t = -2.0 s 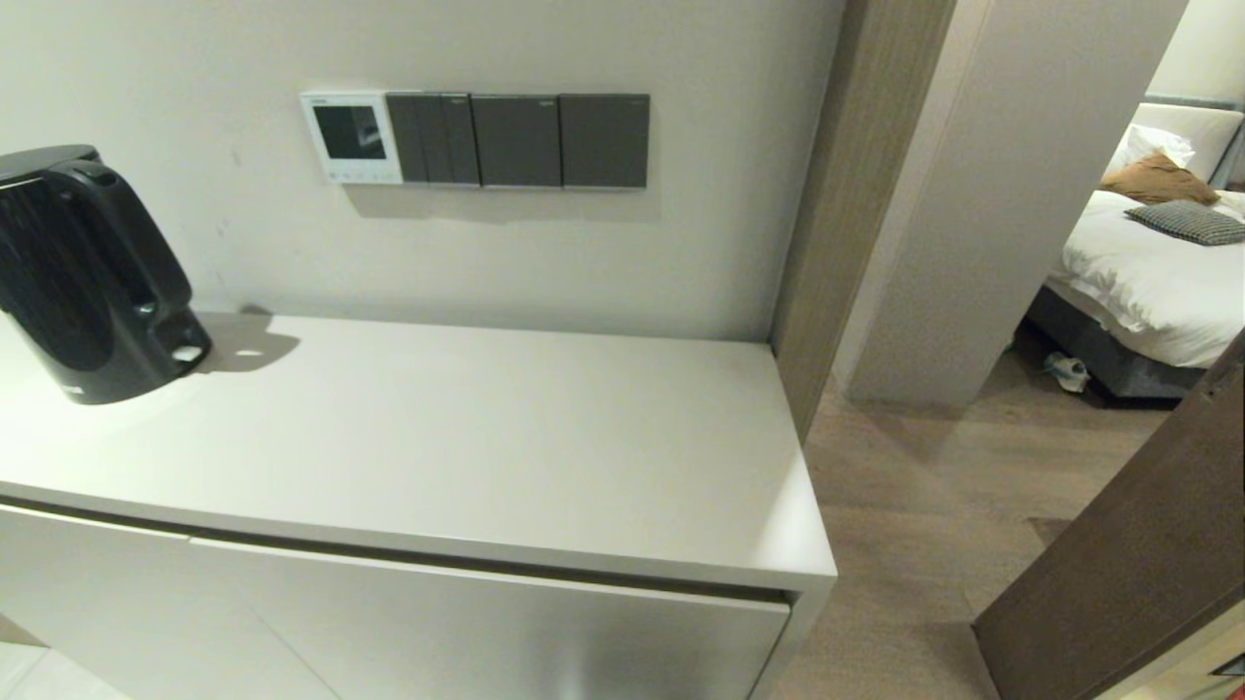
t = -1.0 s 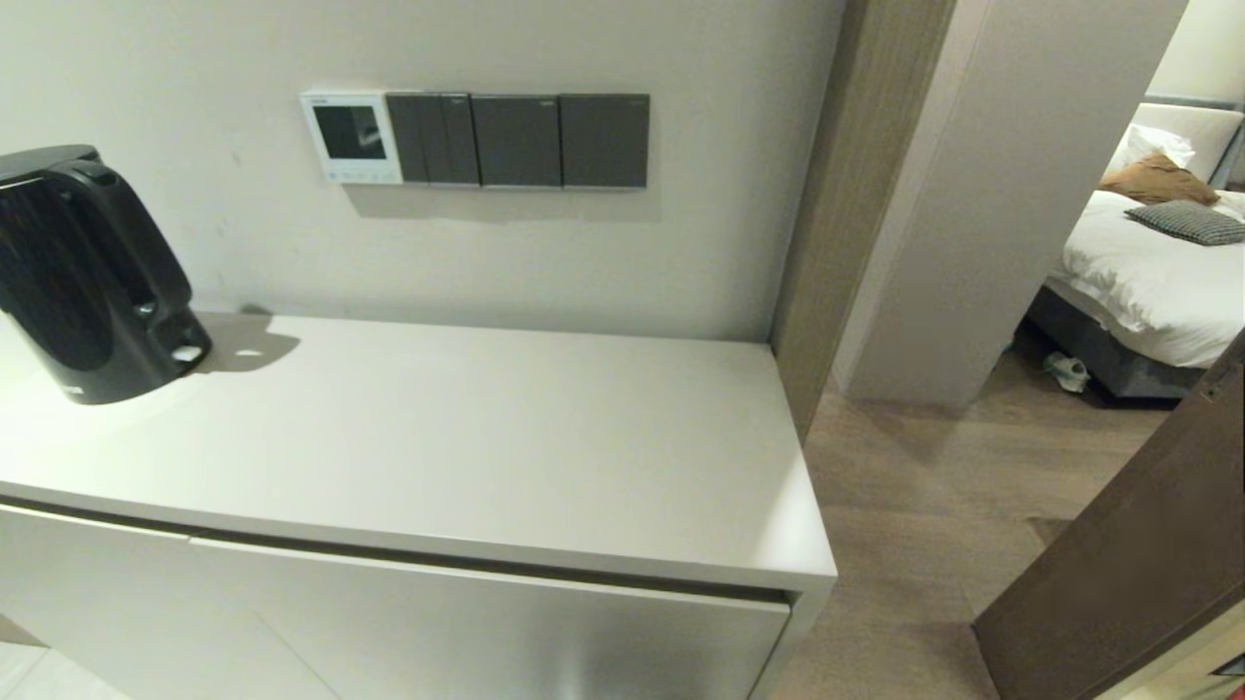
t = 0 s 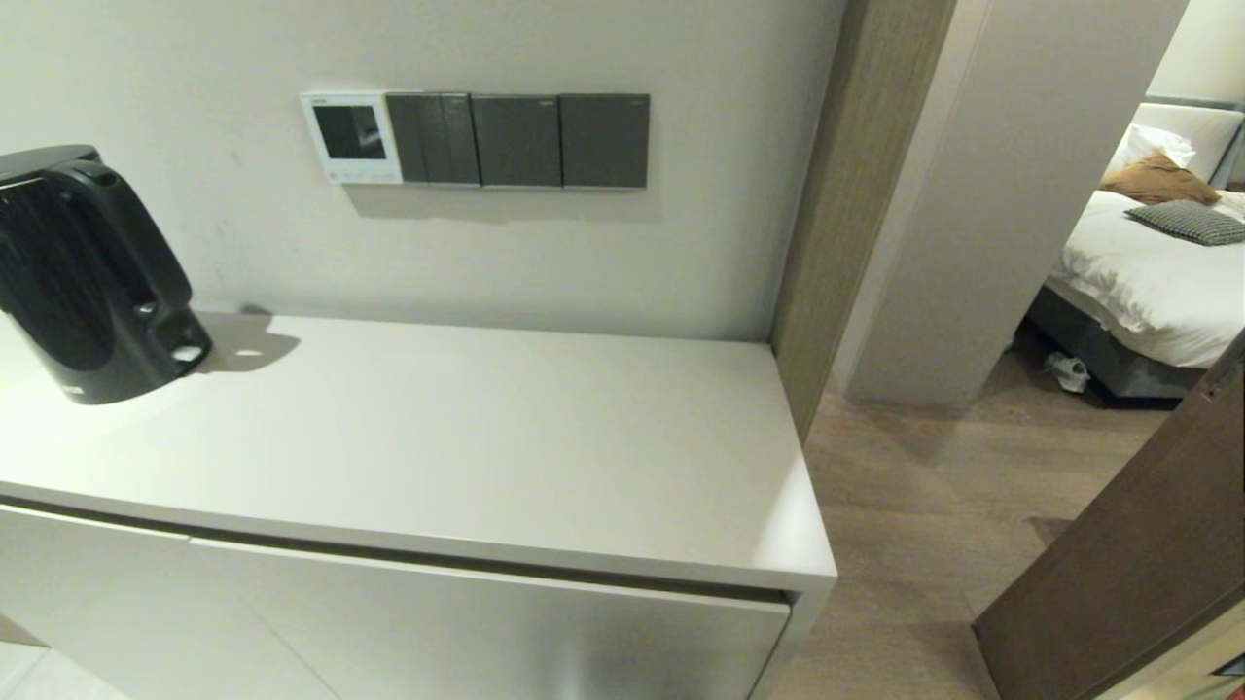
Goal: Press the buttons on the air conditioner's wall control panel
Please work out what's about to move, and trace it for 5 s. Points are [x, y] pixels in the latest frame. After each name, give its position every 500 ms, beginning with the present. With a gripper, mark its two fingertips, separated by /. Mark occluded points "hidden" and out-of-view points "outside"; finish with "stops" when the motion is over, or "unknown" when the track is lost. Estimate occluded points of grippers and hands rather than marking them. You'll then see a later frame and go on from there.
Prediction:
robot's left gripper: outside outside outside [97, 99]/[100, 99] [275, 123]/[278, 123] [347, 158]/[348, 158] [377, 172]/[378, 172] [394, 175]/[395, 175] [380, 172]/[381, 172] [385, 177]/[386, 177] [386, 182]/[387, 182]

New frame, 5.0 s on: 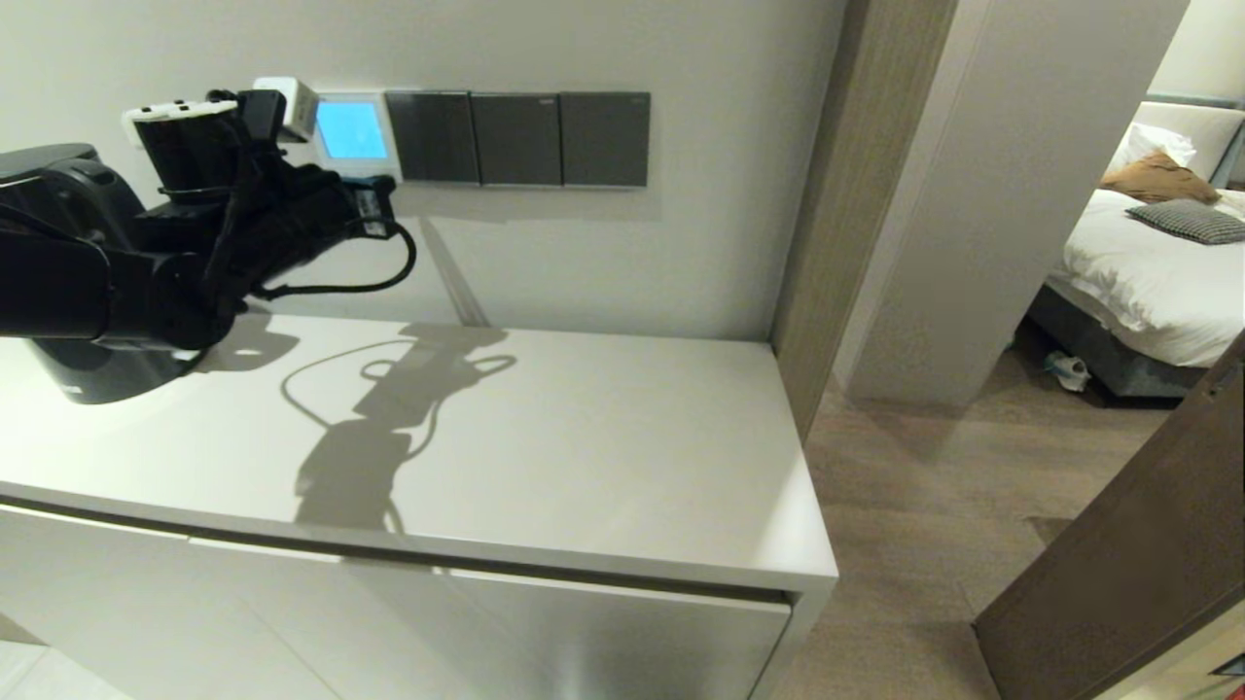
robot's left gripper: [386, 182]/[387, 182] [380, 180]/[381, 180] [356, 160]/[358, 161] [339, 163]/[341, 163] [343, 168]/[345, 168] [352, 176]/[353, 176] [358, 175]/[359, 175] [361, 175]/[362, 175] stops

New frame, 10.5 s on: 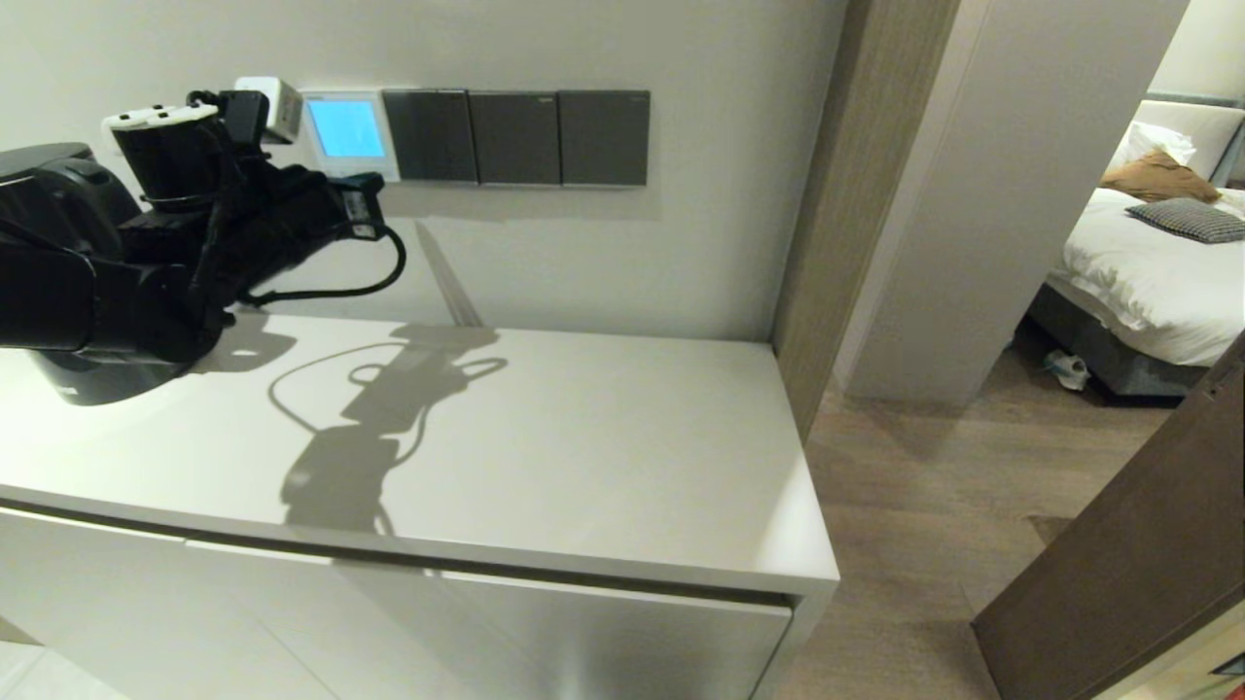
robot's left gripper: [377, 177]/[378, 177] [381, 179]/[383, 179] [382, 182]/[383, 182] [367, 172]/[368, 172] [344, 168]/[346, 168] [346, 172]/[347, 172] [350, 177]/[351, 177] stops

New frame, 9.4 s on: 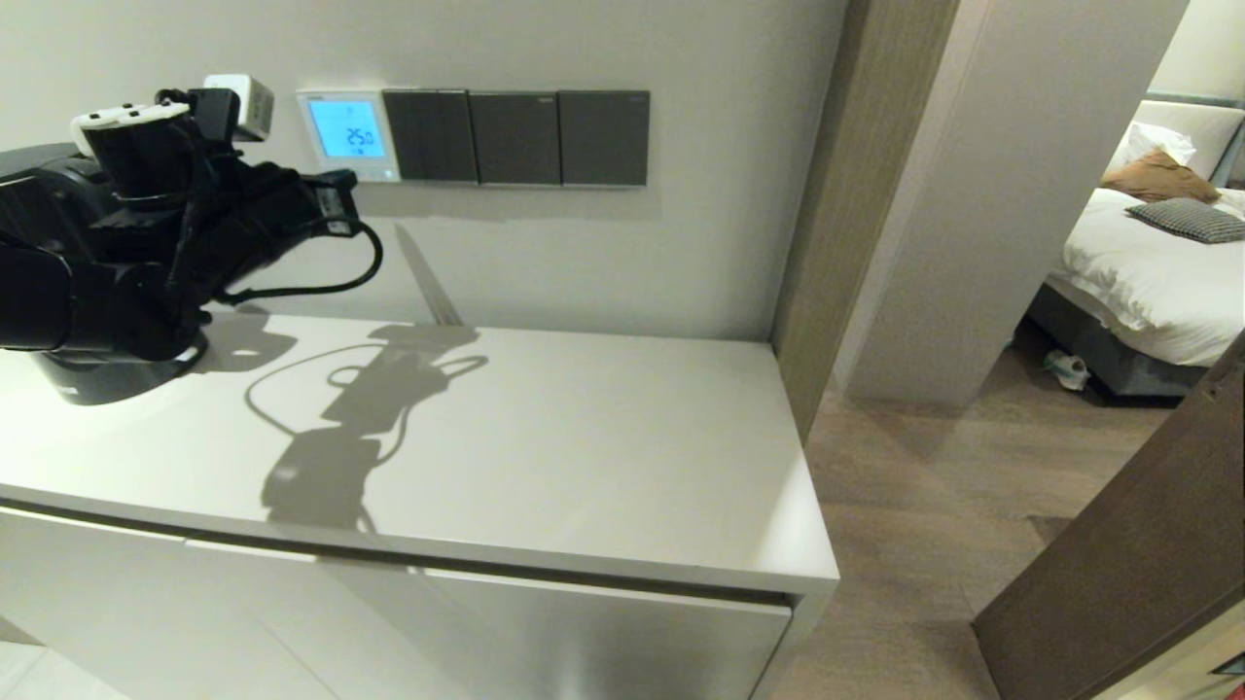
robot's left gripper: [347, 175]/[348, 175] [349, 177]/[351, 177] [355, 184]/[356, 184] [352, 183]/[354, 183] [346, 175]/[348, 175] [352, 181]/[354, 181] [352, 184]/[354, 184] [319, 165]/[321, 165] [202, 154]/[204, 154] [57, 323]/[59, 323] outside

